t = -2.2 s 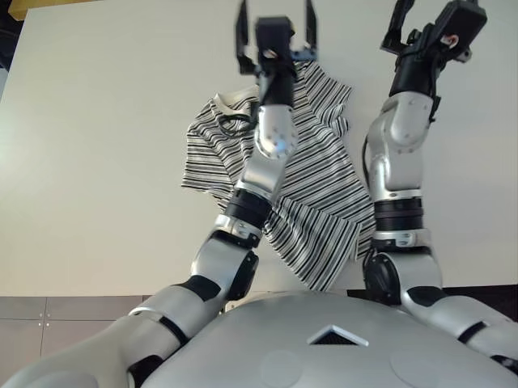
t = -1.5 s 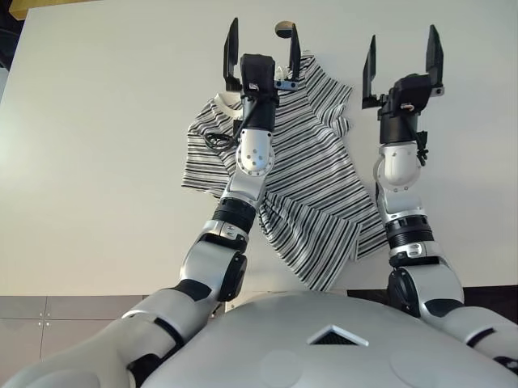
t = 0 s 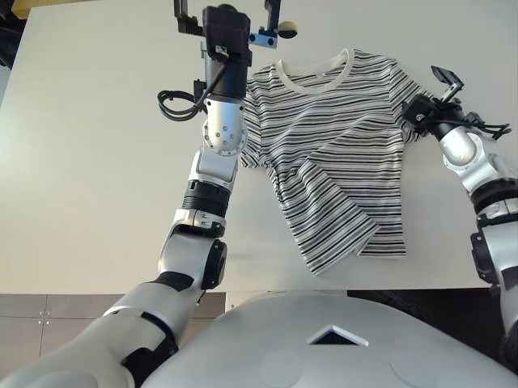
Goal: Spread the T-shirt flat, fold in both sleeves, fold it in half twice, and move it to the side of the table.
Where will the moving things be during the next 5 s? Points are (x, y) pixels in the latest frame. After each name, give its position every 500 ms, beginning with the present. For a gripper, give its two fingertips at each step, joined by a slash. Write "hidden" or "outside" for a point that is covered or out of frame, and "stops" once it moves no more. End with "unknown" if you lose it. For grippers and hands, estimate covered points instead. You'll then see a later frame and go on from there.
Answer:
black and white striped T-shirt: (330, 147) (330, 147) (329, 148) (327, 150) (312, 167) (310, 172) stops
left gripper: outside (300, 147)/(305, 190) (327, 182)/(316, 221) (304, 215)/(290, 245) (254, 216)/(248, 252) (201, 150)/(216, 192) (155, 82)/(185, 126) (179, 85)/(186, 120) (210, 96)/(205, 127) (214, 107)/(210, 127) (215, 114)/(214, 122)
right gripper: (407, 101)/(431, 66) (432, 40)/(496, 2) (453, 9)/(509, 0) (415, 24)/(487, 0) (386, 99)/(433, 55) (369, 180)/(394, 139) (356, 231)/(370, 192) (363, 161)/(405, 112) (373, 129)/(424, 81) (372, 128)/(422, 83) (370, 131)/(419, 87)

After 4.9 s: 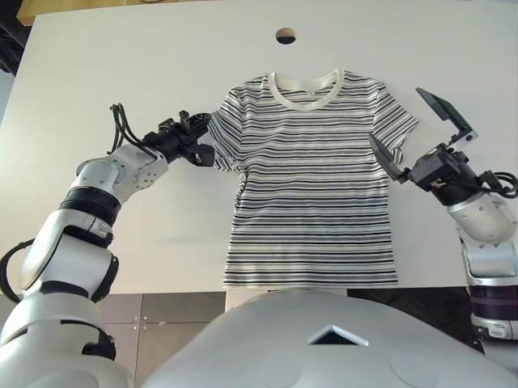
left gripper: (211, 116)/(210, 123) (231, 110)/(229, 118) (225, 71)/(235, 85) (219, 31)/(241, 53) (215, 2)/(246, 29) (219, 13)/(248, 40) (223, 21)/(250, 49) (226, 25)/(253, 53) (226, 31)/(253, 58) (226, 38)/(251, 64) (224, 70)/(244, 95)
right gripper: (369, 133)/(417, 88) (373, 126)/(426, 82) (397, 117)/(439, 75) (421, 108)/(452, 68) (437, 103)/(458, 66) (423, 116)/(432, 87) (414, 124)/(414, 106) (417, 117)/(417, 109) (408, 97)/(408, 90) (380, 90)/(384, 78) (363, 119)/(371, 101)

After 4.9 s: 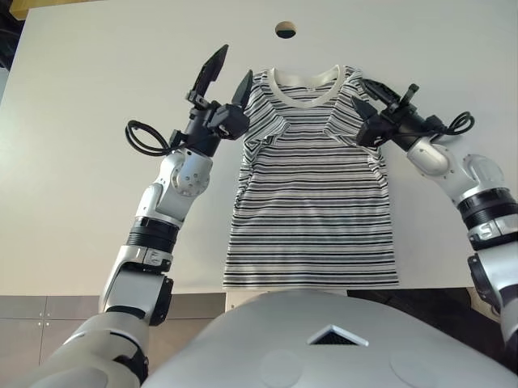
black and white striped T-shirt: (311, 180) (311, 182) (311, 183) (311, 182) (311, 181) (309, 154) (312, 114) (307, 118) (303, 119) (305, 123) (285, 183)
left gripper: (227, 44)/(251, 70) (211, 171)/(217, 197) (231, 238)/(227, 259) (252, 252)/(240, 275) (253, 268)/(249, 273) (244, 187)/(243, 193) (241, 83)/(242, 88) (240, 77)/(242, 82) (156, 65)/(175, 80) (153, 36)/(179, 51) (146, 48)/(172, 63)
right gripper: (351, 96)/(360, 79) (411, 211)/(413, 189) (403, 264)/(395, 242) (384, 273)/(367, 251) (378, 267)/(374, 261) (383, 205)/(383, 198) (389, 89)/(392, 84) (376, 68)/(386, 58) (367, 126)/(379, 103) (366, 161)/(364, 143) (273, 249)/(270, 241)

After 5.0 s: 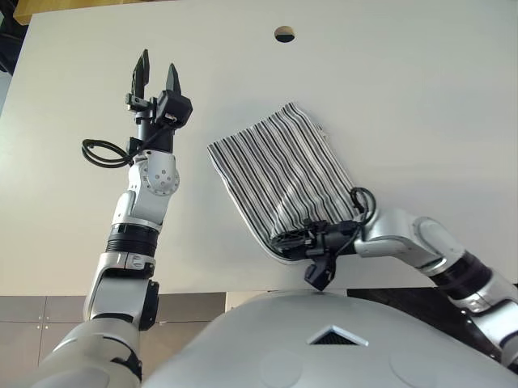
black and white striped T-shirt: (285, 183) (283, 189) (301, 174) (303, 175) (303, 175) (303, 175) (303, 175) (302, 172) (300, 160) (304, 144) (331, 126)
left gripper: (146, 48)/(172, 63) (150, 44)/(176, 59) (161, 39)/(187, 53) (180, 81)/(200, 99) (229, 173)/(234, 192) (259, 226)/(253, 244) (267, 235)/(261, 243) (267, 233)/(261, 239) (257, 177)/(254, 183) (240, 116)/(244, 122) (207, 83)/(227, 89)
right gripper: (273, 249)/(270, 241) (282, 158)/(279, 133) (307, 141)/(312, 121) (353, 121)/(369, 97) (366, 178)/(369, 155) (366, 224)/(359, 202) (358, 222)/(351, 213) (351, 218)/(345, 212) (350, 169)/(347, 162) (354, 119)/(354, 111) (368, 108)/(369, 102)

